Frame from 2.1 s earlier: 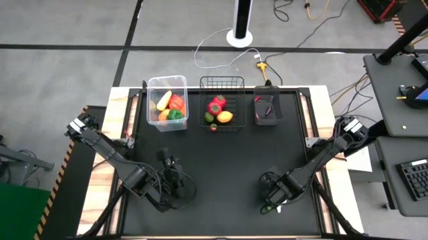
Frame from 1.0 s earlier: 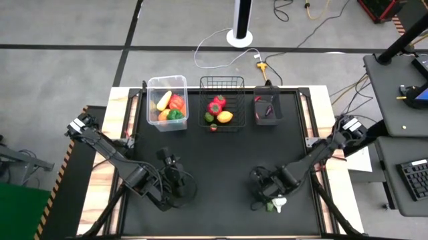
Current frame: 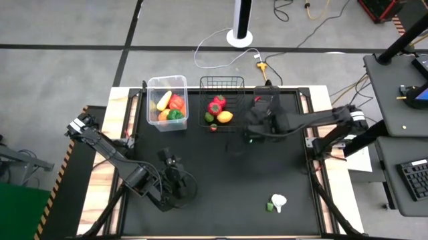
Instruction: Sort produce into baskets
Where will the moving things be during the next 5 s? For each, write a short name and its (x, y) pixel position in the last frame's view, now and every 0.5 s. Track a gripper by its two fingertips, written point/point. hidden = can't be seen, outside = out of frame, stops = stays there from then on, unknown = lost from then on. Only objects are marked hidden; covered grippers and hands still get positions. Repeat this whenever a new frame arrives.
left gripper: (181, 158)/(188, 183) (179, 160)/(188, 185) (179, 160)/(187, 185) (179, 160)/(187, 185) (179, 160)/(187, 185) (179, 160)/(187, 185) (178, 160)/(187, 185) (177, 161)/(184, 185) (173, 164)/(177, 188) (164, 169)/(160, 191) (157, 170)/(151, 191)
right gripper: (251, 127)/(252, 133) (259, 107)/(258, 113) (263, 99)/(261, 105) (265, 98)/(262, 104) (265, 100)/(263, 106) (266, 101)/(263, 107) (266, 100)/(263, 107) (266, 98)/(262, 108) (261, 97)/(259, 107) (254, 111)/(253, 123) (252, 122)/(251, 134)

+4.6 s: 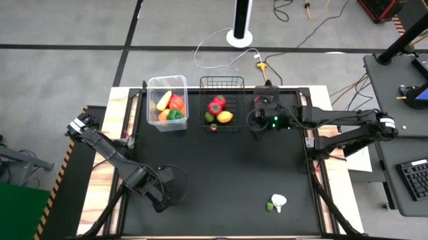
dark red pomegranate: hidden hidden hidden hidden hidden hidden hidden (156, 185) (185, 183) (198, 175) (205, 177)
left gripper: (162, 170)/(156, 192) (156, 170)/(150, 191) (150, 170)/(144, 191) (147, 173)/(140, 193) (148, 175)/(140, 193) (147, 177)/(141, 191) (149, 178)/(144, 190) (158, 178)/(154, 191) (183, 175)/(187, 190) (197, 168)/(199, 183) (205, 169)/(205, 186)
right gripper: (252, 114)/(251, 126) (251, 124)/(251, 136) (251, 132)/(250, 143) (250, 133)/(247, 142) (250, 133)/(246, 142) (250, 133)/(246, 142) (250, 133)/(246, 142) (249, 133)/(245, 142) (243, 138)/(241, 149) (240, 145)/(238, 156) (233, 155)/(235, 169)

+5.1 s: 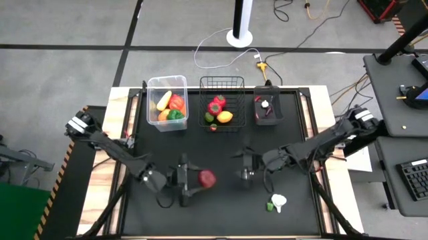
dark red pomegranate: (207, 178) (206, 176) (205, 175) (204, 173) (204, 171) (207, 158) (213, 141) (221, 128) (230, 114) (228, 111) (224, 112)
left gripper: (206, 170)/(206, 187) (206, 168)/(205, 185) (205, 166)/(204, 183) (205, 164)/(203, 181) (204, 163)/(202, 183) (200, 164)/(200, 183) (198, 165)/(198, 182) stops
right gripper: (231, 157)/(235, 173) (222, 161)/(225, 176) (213, 165)/(215, 179) (204, 169)/(205, 183) (203, 166)/(203, 180) (205, 150)/(205, 166) (213, 133)/(211, 149) (221, 120)/(219, 135) (230, 108)/(227, 121) (228, 105)/(225, 118) (226, 105)/(222, 119)

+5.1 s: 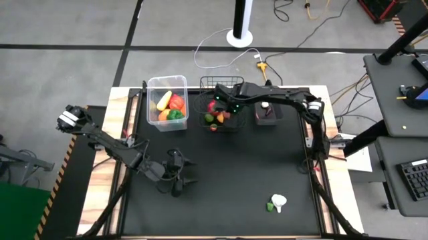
dark red pomegranate: (224, 112) (232, 122) stops
white mushroom: (278, 202) (278, 202) (278, 202) hidden hidden hidden hidden hidden hidden (259, 187) (240, 191)
left gripper: (197, 164)/(198, 181) (197, 164)/(198, 181) (197, 164)/(198, 181) (197, 163)/(198, 180) (198, 163)/(198, 180) (199, 162)/(198, 179) (200, 162)/(200, 180) (202, 163)/(202, 181) (203, 163)/(203, 181) (203, 165)/(202, 184) (206, 172)/(203, 192)
right gripper: (225, 105)/(221, 119) (226, 103)/(220, 123) (230, 103)/(224, 121) (246, 133)/(241, 152) (262, 163)/(259, 183) (274, 188)/(273, 208) (276, 193)/(276, 209) (277, 195)/(276, 207) (277, 196)/(276, 206) (268, 186)/(267, 196) (243, 184)/(245, 194)

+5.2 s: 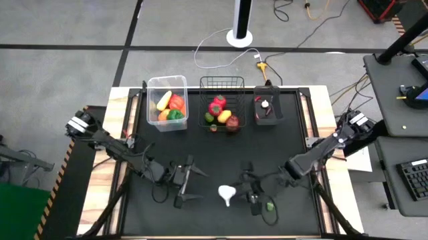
white mushroom: (227, 194) (215, 188) (215, 189) (215, 190) (212, 180) (199, 152) (178, 116) hidden hidden hidden hidden
left gripper: (208, 176)/(204, 197) (207, 177)/(204, 195) (211, 178)/(208, 195) (211, 181)/(209, 193) (207, 173)/(207, 185) (194, 148)/(196, 158) (173, 113)/(178, 122) (162, 97)/(169, 104) (160, 100)/(168, 106) (160, 102)/(169, 109) (159, 98)/(170, 108)
right gripper: (229, 186)/(233, 196) (219, 180)/(223, 190) (219, 181)/(223, 191) (219, 180)/(224, 192) (220, 173)/(228, 188) (225, 160)/(230, 176) (230, 151)/(230, 168) stops

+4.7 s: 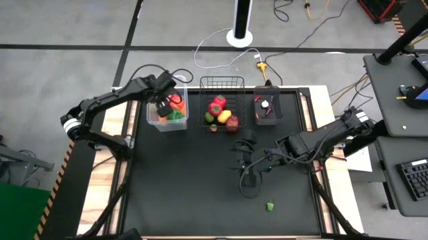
left gripper: (159, 101)/(170, 110) (159, 96)/(170, 106) (174, 113)/(184, 127) (189, 146)/(193, 162) (194, 156)/(196, 171) (194, 157)/(197, 172) (195, 157)/(197, 172) (196, 157)/(198, 172) (196, 157)/(198, 172) (195, 163)/(194, 179) (196, 168)/(192, 184)
right gripper: (229, 151)/(229, 168) (229, 150)/(229, 168) (231, 151)/(230, 168) (237, 160)/(234, 177) (254, 181)/(250, 196) (267, 193)/(263, 208) (270, 199)/(266, 211) (271, 203)/(267, 211) (264, 198)/(260, 205) (246, 174)/(243, 181) (244, 126)/(241, 133)

